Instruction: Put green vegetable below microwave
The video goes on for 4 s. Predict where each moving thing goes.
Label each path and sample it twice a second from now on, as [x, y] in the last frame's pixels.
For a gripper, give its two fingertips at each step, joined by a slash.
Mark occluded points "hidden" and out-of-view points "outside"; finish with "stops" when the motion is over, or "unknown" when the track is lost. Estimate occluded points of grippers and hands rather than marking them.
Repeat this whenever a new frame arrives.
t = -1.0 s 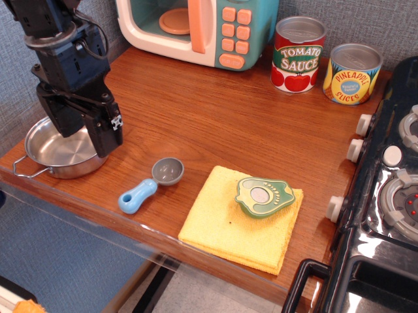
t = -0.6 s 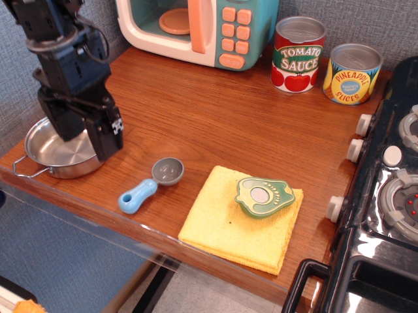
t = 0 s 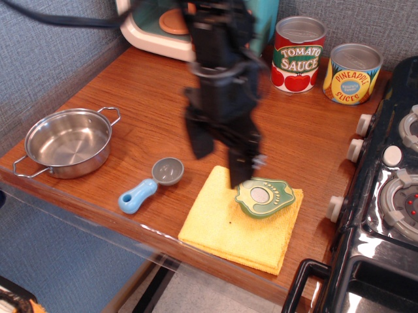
green toy pepper half: [264, 197] [264, 198] [264, 206] [243, 195] [199, 124] [146, 80] [121, 67] [130, 85] [135, 84]
black robot gripper: [201, 157]/[238, 186] [237, 173]/[272, 204] [230, 192]/[263, 222] [219, 196]/[240, 215] [172, 134]/[195, 147] [126, 89]/[150, 98] [105, 75]/[128, 82] [103, 82]/[132, 88] [91, 59]/[127, 68]

